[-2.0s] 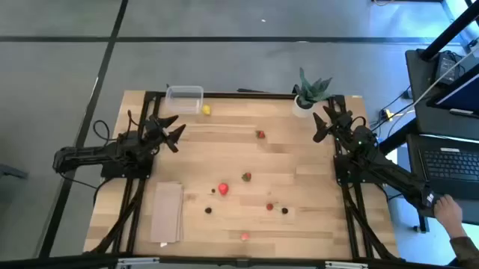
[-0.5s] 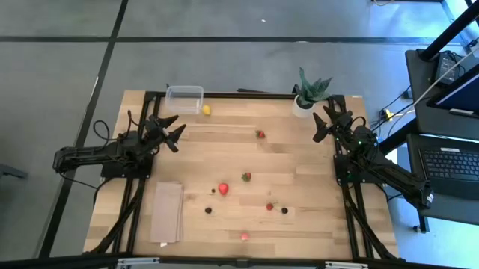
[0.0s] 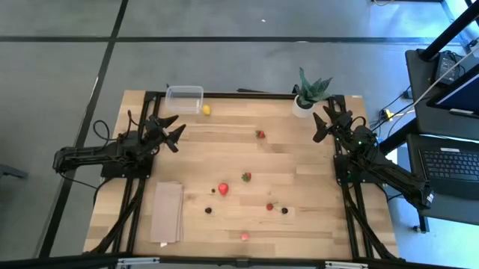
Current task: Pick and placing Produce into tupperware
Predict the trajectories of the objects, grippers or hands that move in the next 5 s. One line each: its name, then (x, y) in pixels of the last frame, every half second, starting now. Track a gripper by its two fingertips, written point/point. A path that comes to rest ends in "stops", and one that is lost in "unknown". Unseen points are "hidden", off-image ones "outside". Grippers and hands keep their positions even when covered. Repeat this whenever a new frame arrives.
robot's left gripper: (179, 116)/(186, 125) (179, 116)/(186, 125) (179, 116)/(186, 125) (177, 115)/(185, 123) (181, 118)/(186, 126) (198, 126)/(200, 140) (213, 162)/(210, 175) (216, 181)/(214, 192) (213, 186)/(213, 196) stops

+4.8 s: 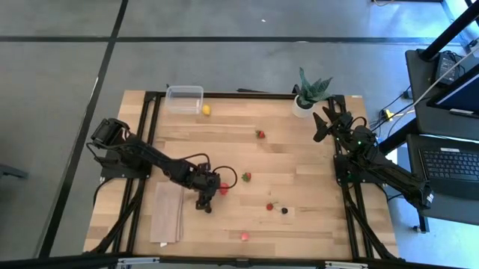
robot's left gripper: (214, 185)/(214, 195) (215, 187)/(214, 196) (214, 188)/(214, 195) (212, 191)/(212, 196) (212, 190)/(212, 195) (211, 192)/(211, 193) (211, 157)/(212, 159) (192, 103)/(194, 104) (182, 94)/(184, 95) (185, 101)/(188, 102) (196, 96)/(199, 97)

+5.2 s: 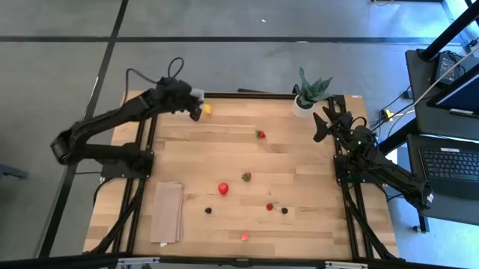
robot's left gripper: (200, 100)/(204, 103) (211, 143)/(212, 152) (213, 185)/(214, 194) (204, 204)/(206, 215) (211, 202)/(213, 214) (209, 203)/(211, 215) (207, 204)/(209, 216) (207, 204)/(209, 214) (208, 207)/(209, 212) (207, 197)/(209, 201) (208, 132)/(211, 135)

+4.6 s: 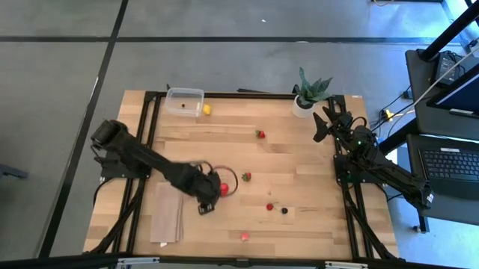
robot's left gripper: (209, 187)/(210, 191) (204, 119)/(207, 121) (187, 90)/(191, 92) (190, 99)/(193, 101) (191, 100)/(197, 103) (199, 88)/(204, 92) (221, 111)/(223, 119) (237, 153)/(235, 167) (238, 173)/(236, 188) (231, 180)/(229, 192) (227, 184)/(226, 194)

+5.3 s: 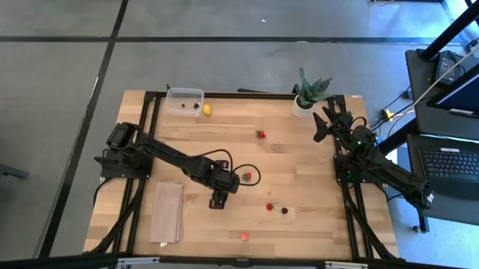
robot's left gripper: (227, 183)/(226, 194) (227, 183)/(227, 195) (225, 181)/(225, 197) (224, 181)/(224, 197) (224, 180)/(225, 194) (223, 184)/(224, 197) (226, 184)/(227, 197) (226, 186)/(226, 196) (227, 178)/(227, 188) (210, 124)/(214, 133) (181, 77)/(189, 83)

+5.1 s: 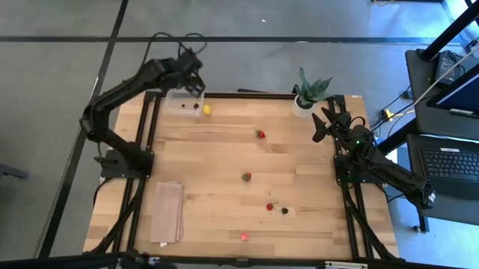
small dark berry: (183, 105) (183, 105) (183, 105) (180, 105) (178, 105) (176, 105) stops
large red strawberry: hidden hidden (192, 98) (188, 100) (184, 102) (181, 103) stops
robot's left gripper: (182, 75)/(191, 80) (189, 87)/(196, 92) (190, 96)/(197, 102) (190, 96)/(197, 103) (186, 95)/(194, 102) (187, 95)/(193, 104) (206, 99)/(206, 110) (207, 104)/(209, 114) (207, 99)/(210, 108) stops

